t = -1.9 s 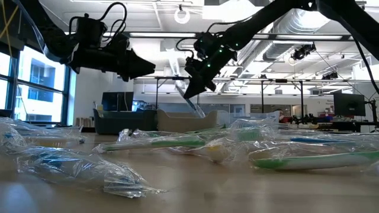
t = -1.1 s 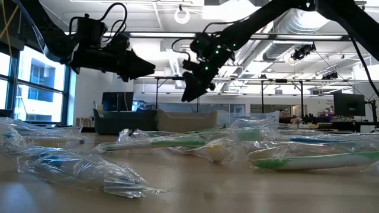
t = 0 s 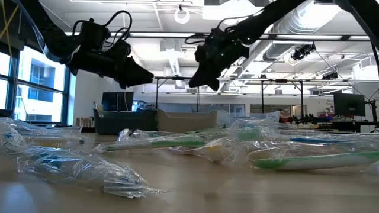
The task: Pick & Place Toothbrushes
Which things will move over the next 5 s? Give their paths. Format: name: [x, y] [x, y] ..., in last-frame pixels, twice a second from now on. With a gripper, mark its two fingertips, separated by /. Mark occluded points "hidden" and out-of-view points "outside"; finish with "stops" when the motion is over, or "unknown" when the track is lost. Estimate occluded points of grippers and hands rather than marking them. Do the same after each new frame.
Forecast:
robot's left gripper: [153, 80]/[154, 76] [153, 82]/[153, 77] [152, 84]/[153, 78] [150, 72]/[151, 67] [148, 60]/[147, 54] [143, 65]/[143, 57] [134, 75]/[137, 65] [107, 78]/[113, 70] [86, 107]/[94, 103] [58, 125]/[69, 122] [57, 125]/[68, 123]
robot's right gripper: [190, 83]/[191, 85] [203, 72]/[203, 72] [223, 65]/[223, 65] [229, 64]/[229, 64] [229, 64]/[229, 64] [229, 63]/[229, 63] [228, 52]/[228, 52] [228, 55]/[228, 55] [228, 56]/[228, 56] stops

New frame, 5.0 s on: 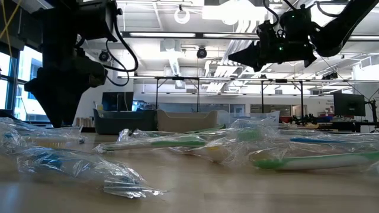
wrapped pale pink toothbrush: [49, 138] [49, 138] [49, 138] [50, 138] [51, 138] [51, 138] [51, 138] [51, 138] [55, 137] [56, 137] [64, 133]
wrapped blue toothbrush: [80, 169] [80, 169] [80, 169] [80, 169] [80, 169] [80, 169] [80, 169] [80, 169] [89, 172] stops
robot's left gripper: [57, 125]/[68, 123] [50, 135]/[61, 134] [56, 136]/[67, 135] [56, 135]/[64, 135] [58, 135]/[61, 135] [58, 135]/[61, 135] [58, 135]/[61, 135] [58, 135]/[61, 135] [62, 135]/[65, 134] [64, 135]/[67, 134] [74, 133]/[77, 132]

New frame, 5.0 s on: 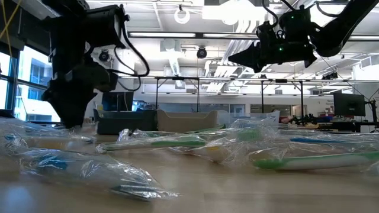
wrapped pale pink toothbrush: [64, 133] [90, 114] [112, 106] [135, 101] [157, 96] [173, 80] [179, 71] [169, 76] [152, 85] [136, 94] [131, 100]
robot's left gripper: [74, 133]/[77, 132] [108, 106]/[109, 106] [140, 102]/[141, 101] [160, 92]/[161, 91] [175, 78]/[176, 77] [184, 59]/[186, 58] [184, 53]/[185, 52] [183, 54]/[184, 52] [167, 64]/[168, 64] [149, 78]/[151, 79] [138, 87]/[139, 87]

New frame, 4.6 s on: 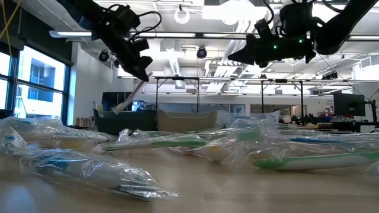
wrapped pale pink toothbrush: [133, 95] [130, 101] [128, 107] hidden hidden hidden hidden hidden hidden hidden hidden
robot's left gripper: [146, 80]/[147, 81] [138, 88]/[139, 89] [138, 101]/[140, 101] [138, 105]/[139, 105] [137, 104]/[140, 106] [137, 104]/[141, 106] [137, 104]/[140, 106] [140, 97]/[143, 98] [147, 80]/[150, 79] [153, 68]/[154, 66] [157, 62]/[157, 59]

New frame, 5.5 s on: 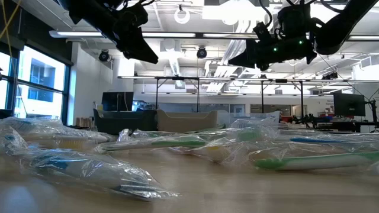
robot's left gripper: [157, 61]/[158, 58] [159, 63]/[159, 60] [166, 69]/[166, 68] [167, 72]/[168, 70] [171, 83]/[170, 85] [164, 92]/[161, 93] [165, 99]/[159, 103] [157, 115]/[150, 116] [151, 137]/[143, 139] [149, 139]/[143, 141] [147, 140]/[147, 140]
robot's right gripper: [228, 63]/[228, 63] [229, 65]/[229, 65] [228, 60]/[228, 60] [248, 55]/[249, 55] [253, 53]/[253, 53] [254, 55]/[254, 55] stops

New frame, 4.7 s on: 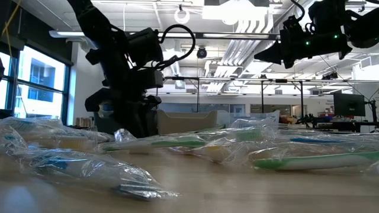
wrapped green and white toothbrush: [162, 137] [164, 125] [165, 114] [167, 107] [168, 120] [153, 134] [153, 134] [153, 134] [153, 134] [152, 132] [154, 117]
robot's left gripper: [147, 140]/[144, 140] [147, 139]/[147, 139] [148, 126]/[147, 126] [155, 97]/[154, 97] [160, 81]/[160, 81] [151, 93]/[151, 92] [146, 117]/[147, 118] [140, 132]/[142, 133] [139, 137]/[141, 138] [140, 139]/[140, 139] [143, 115]/[143, 115]

